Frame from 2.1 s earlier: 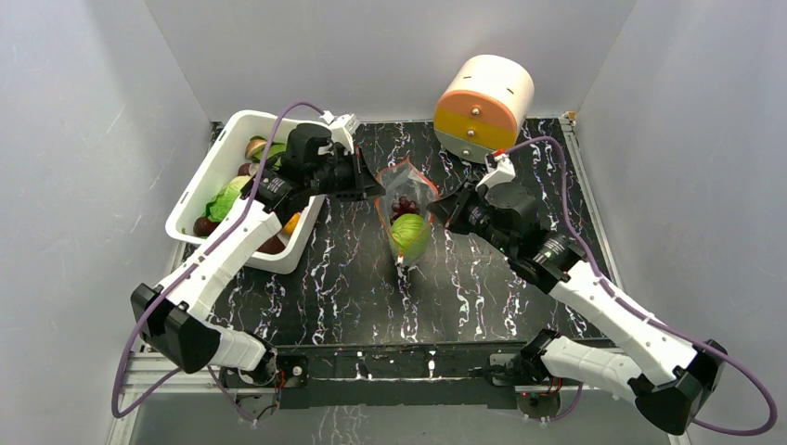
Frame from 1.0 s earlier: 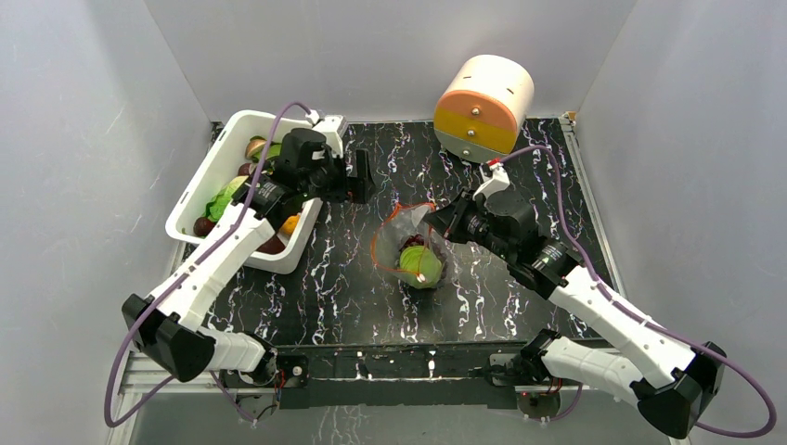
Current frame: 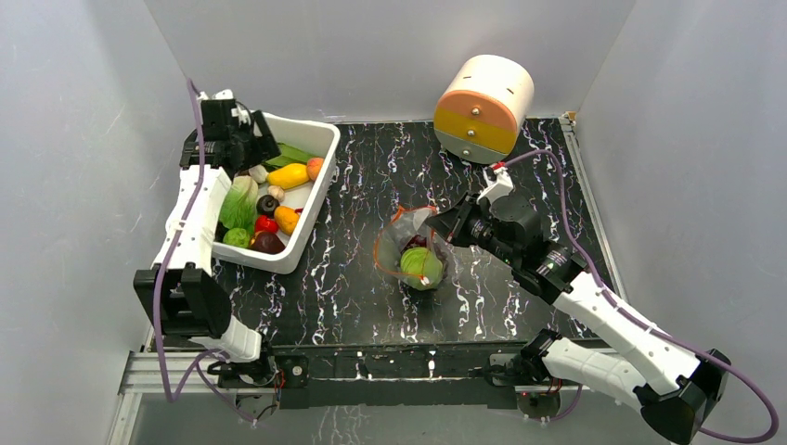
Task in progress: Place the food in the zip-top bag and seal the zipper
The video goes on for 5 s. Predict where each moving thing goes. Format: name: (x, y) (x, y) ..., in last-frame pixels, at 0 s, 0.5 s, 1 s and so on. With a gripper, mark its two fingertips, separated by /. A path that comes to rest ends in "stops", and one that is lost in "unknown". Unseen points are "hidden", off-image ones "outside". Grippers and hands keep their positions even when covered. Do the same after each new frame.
dark purple round fruit: (267, 204) (267, 204) (267, 204) (267, 204) (267, 195) (271, 179) (318, 177) (348, 200) (379, 217) (400, 230) (400, 233)
robot's left gripper: (249, 162)/(277, 151) (253, 198)/(274, 187) (260, 214)/(281, 205) (266, 212)/(283, 204) (262, 199)/(280, 191) (274, 178)/(292, 170) (324, 190)/(343, 189) (355, 216)/(368, 217) (384, 226)/(391, 229) (401, 239)/(411, 246) (394, 232)/(408, 241)

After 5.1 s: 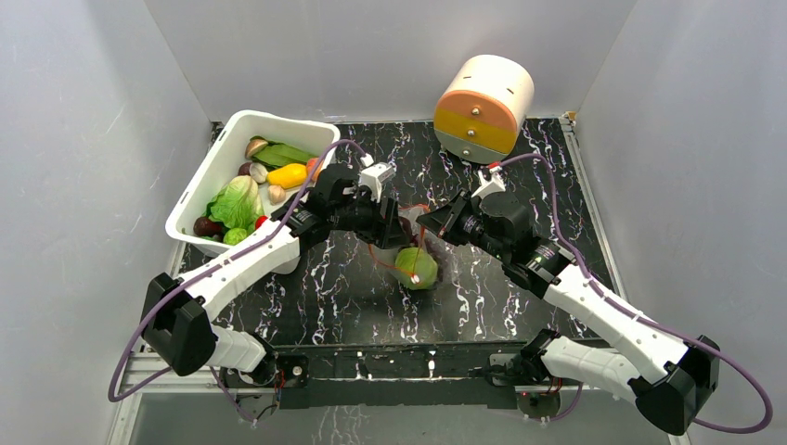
clear zip-top bag with orange zipper: (408, 247) (409, 249) (409, 247) (409, 248) (416, 246) (418, 246) (421, 242) (423, 241) (425, 241) stops
round green cabbage: (416, 268) (410, 271) (410, 269) (415, 271) (424, 268) (426, 269) (428, 265) (430, 264) (432, 263) stops
dark red grapes: hidden hidden (412, 243) (413, 244) (423, 242) (425, 243) (425, 239) (428, 238) (431, 237) stops
dark purple round fruit: (400, 234) (394, 238) (392, 236) (395, 239) (406, 236) (408, 238) (406, 235) (409, 233) (412, 231) stops
leafy green lettuce: (234, 202) (234, 202) (234, 202) (234, 202) (234, 202) (234, 202) (234, 202) (235, 202) (237, 202) (239, 202) (254, 193)
robot's left gripper: (396, 233)/(409, 241) (384, 228)/(403, 239) (379, 221)/(402, 233) (360, 197)/(390, 207) (311, 173)/(348, 173) (258, 161)/(285, 158) (237, 176)/(267, 189) (233, 176)/(262, 192) (225, 186)/(254, 202) (229, 191)/(252, 202) (230, 183)/(249, 190)
robot's right gripper: (419, 218)/(419, 218) (417, 217)/(417, 217) (418, 216)/(418, 216) (425, 218)/(425, 218) (438, 217)/(438, 217) (439, 217)/(439, 217) (439, 212)/(439, 212) (446, 209)/(446, 209) stops

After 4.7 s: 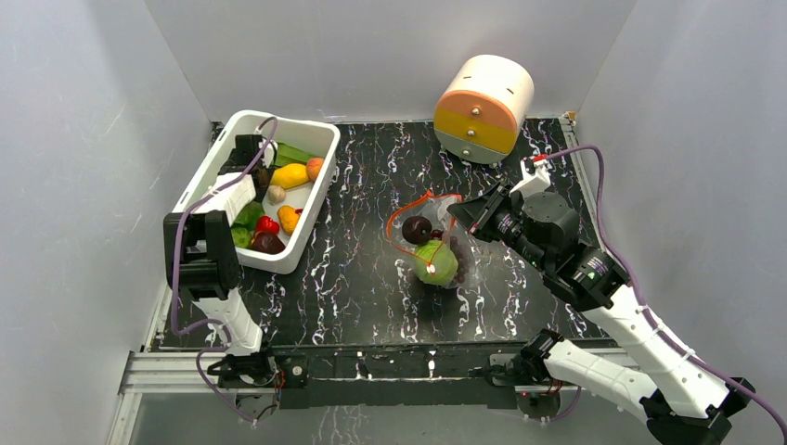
clear zip-top bag with orange zipper: (428, 240) (428, 243) (425, 248) (422, 247) (421, 241) (417, 236) (411, 238) (409, 244) stops
round green cabbage: (435, 262) (436, 267) (432, 272) (429, 270) (426, 263) (424, 256) (418, 257) (417, 258) stops
dark red grapes: (434, 236) (435, 241) (432, 245) (429, 245) (426, 238) hidden hidden hidden hidden hidden (405, 235)
dark purple round fruit: (416, 229) (416, 235) (414, 241) (410, 240) (409, 233) hidden hidden hidden hidden hidden (387, 241)
leafy green lettuce: (240, 202) (260, 183) (278, 159) (321, 171) (364, 207) (378, 250) (387, 272) (389, 271) (388, 276) (378, 310) (360, 372)
robot's left gripper: (230, 185)/(249, 193) (247, 163)/(264, 165) (261, 145)/(276, 144) (309, 151)/(318, 150) (370, 200)/(375, 203) (378, 249)/(381, 250) (393, 260)/(397, 260) (395, 258)/(401, 257) (390, 254)/(405, 250) (370, 259)/(390, 258) (328, 283)/(355, 284)
robot's right gripper: (450, 207)/(450, 207) (449, 213)/(449, 213) (443, 218)/(443, 218) (434, 216)/(434, 216) (436, 205)/(436, 205) (423, 207)/(423, 207) (412, 211)/(412, 211) (400, 231)/(400, 231) (397, 237)/(397, 237) (403, 227)/(403, 227) (412, 214)/(412, 214)

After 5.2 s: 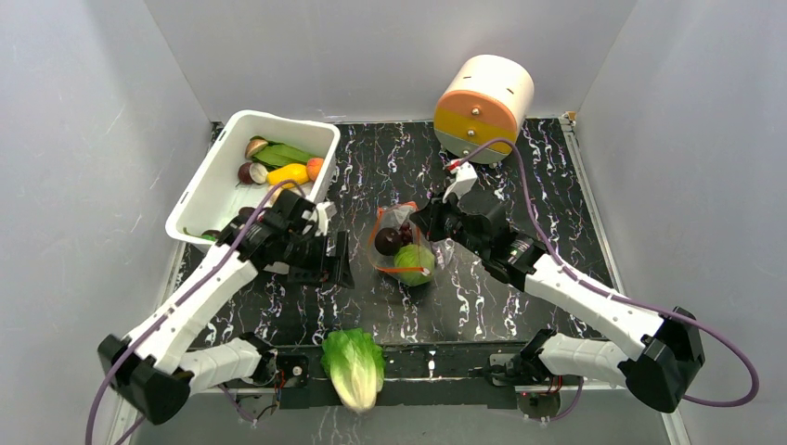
clear zip-top bag with orange zipper: (407, 243) (408, 244) (409, 245) (409, 247) (409, 248) (410, 248) (407, 246) (385, 257) (381, 261) (391, 251) (395, 232)
round green cabbage: (414, 264) (416, 264) (417, 264) (417, 266) (417, 268) (416, 267) (411, 265) (391, 278) (387, 280) (398, 267) (408, 248)
dark red grapes: (406, 235) (409, 236) (412, 237) (410, 239) (408, 241) (408, 240) (405, 238) (387, 252) hidden hidden hidden
dark purple round fruit: (389, 241) (390, 242) (392, 243) (392, 245) (391, 247) (391, 247) hidden (359, 252) (364, 253) hidden hidden
leafy green lettuce: (354, 368) (356, 368) (358, 369) (362, 369) (368, 368) (382, 310) (374, 248) (368, 211) (366, 206) (368, 224) (370, 228)
robot's left gripper: (326, 285)/(354, 286) (312, 339)/(341, 328) (321, 362)/(349, 341) (335, 368)/(365, 349) (360, 349)/(364, 347) (377, 283)/(378, 282) (355, 237)/(357, 237) (349, 196)/(350, 197) (357, 225)/(358, 226) (367, 246)/(368, 248) (371, 250)/(372, 252)
robot's right gripper: (412, 215)/(412, 215) (419, 220)/(419, 220) (423, 221)/(423, 221) (420, 220)/(420, 220) (416, 226)/(416, 226) (413, 226)/(413, 226) (406, 215)/(406, 215) (391, 219)/(391, 219) (391, 221)/(391, 221) (390, 220)/(390, 220) (378, 218)/(378, 218)

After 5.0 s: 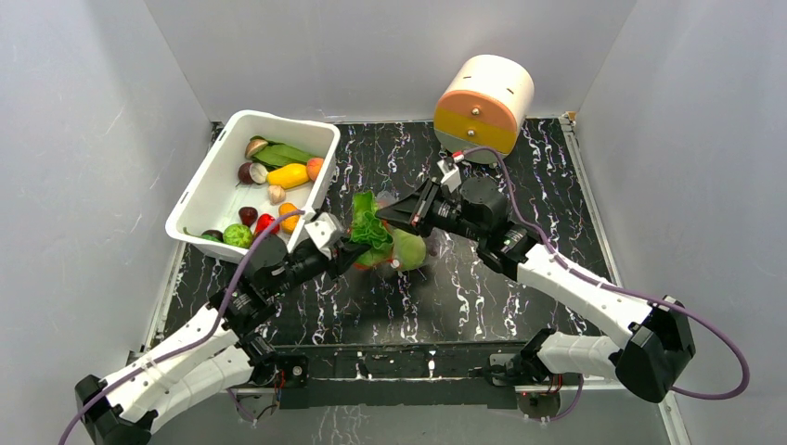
clear zip-top bag with orange zipper: (393, 234) (408, 217) (378, 241) (365, 255) (383, 250) (394, 247) (405, 245) stops
round green cabbage: (406, 250) (422, 236) (381, 264) (362, 285) (381, 278) (397, 275) (415, 271) stops
dark red grapes: hidden hidden (358, 251) (362, 258) (385, 249) (399, 247) hidden hidden hidden hidden hidden
dark purple round fruit: hidden hidden (341, 245) (347, 250) (370, 242) (384, 243) (396, 241) stops
leafy green lettuce: (370, 229) (368, 216) (357, 203) (347, 177) (306, 155) (256, 189) (247, 202) stops
small beige garlic bulb: (275, 193) (275, 193) hidden hidden (275, 193) (275, 193) (286, 196) (295, 197) stops
robot's left gripper: (370, 243)/(371, 244) (368, 237)/(369, 238) (358, 228)/(360, 230) (330, 180)/(331, 181) (301, 148)/(303, 149) (243, 174)/(245, 174) (248, 178)/(273, 170) (271, 166)/(282, 151) (282, 177)/(289, 158) (289, 189)/(295, 169) (291, 191)/(296, 174)
robot's right gripper: (376, 214)/(376, 214) (379, 202)/(379, 202) (375, 207)/(375, 207) (388, 217)/(388, 217) (408, 218)/(408, 218) (415, 219)/(415, 219) (416, 217)/(416, 217) stops

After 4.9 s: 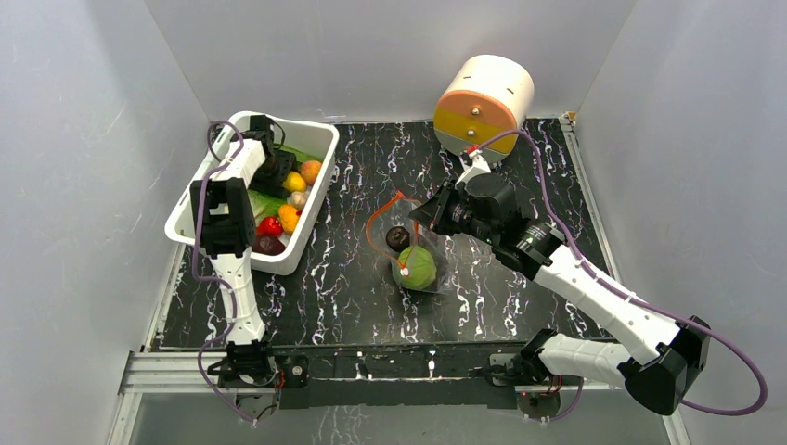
round green cabbage: (416, 268) (413, 268) (411, 269) (412, 270) (409, 270) (404, 268) (401, 267) (399, 266) (398, 266) (399, 267) (404, 271)
yellow mango: (288, 179) (282, 171) (279, 164) (295, 160) (333, 176) (363, 203) (372, 214) (382, 224) (385, 231) (387, 235) (392, 237)
orange-red peach: (310, 171) (301, 176) (291, 180) hidden hidden (287, 181) (287, 181) (287, 181) (287, 181) (287, 181) hidden
robot's left gripper: (291, 192)/(296, 173) (287, 186)/(293, 169) (275, 170)/(283, 151) (290, 163)/(304, 153) (346, 189)/(358, 193) (374, 222)/(384, 224) (382, 229)/(394, 228) (380, 234)/(395, 233) (376, 227)/(394, 227) (356, 210)/(379, 213) (319, 180)/(353, 185)

